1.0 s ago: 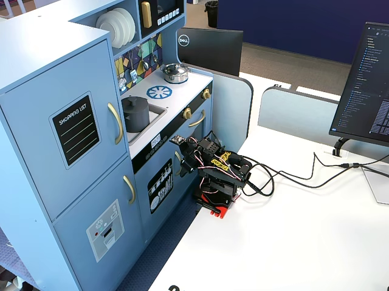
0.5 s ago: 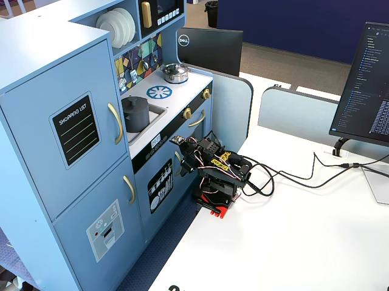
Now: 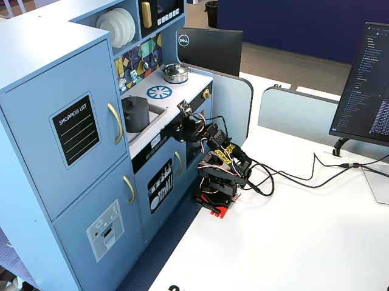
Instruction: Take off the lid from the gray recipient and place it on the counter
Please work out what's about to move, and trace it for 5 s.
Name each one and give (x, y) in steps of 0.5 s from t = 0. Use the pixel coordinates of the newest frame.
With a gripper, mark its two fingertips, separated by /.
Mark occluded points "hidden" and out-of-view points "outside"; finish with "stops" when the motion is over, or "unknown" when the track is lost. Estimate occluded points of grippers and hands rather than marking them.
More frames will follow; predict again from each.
gray round lid with knob: (134, 104) (134, 104) (134, 104) (134, 104) (134, 104) (134, 104) (136, 101) (138, 97) (140, 93) (157, 84) (171, 85)
black robot gripper: (160, 134)/(162, 132) (150, 113)/(155, 109) (141, 111)/(149, 104) (135, 109)/(144, 101) (130, 106)/(140, 99) (126, 107)/(135, 99) (128, 103)/(135, 96) (131, 98)/(137, 93) (134, 93)/(138, 90) (152, 81)/(156, 79) (167, 81)/(171, 80)

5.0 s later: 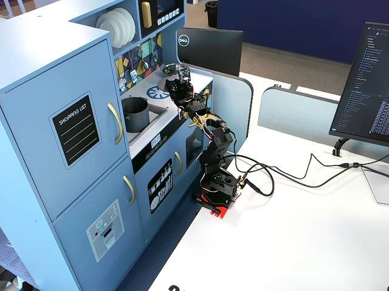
gray round lid with knob: (171, 85) (171, 93) (171, 97) (171, 99) stops
black robot gripper: (167, 81)/(171, 80) (167, 90)/(171, 89) (167, 94)/(172, 93) (166, 97)/(171, 95) (163, 97)/(170, 96) (158, 98)/(171, 95) (159, 97)/(173, 94) (162, 93)/(176, 90) (160, 87)/(174, 83) (172, 118)/(178, 115) (177, 152)/(180, 150)

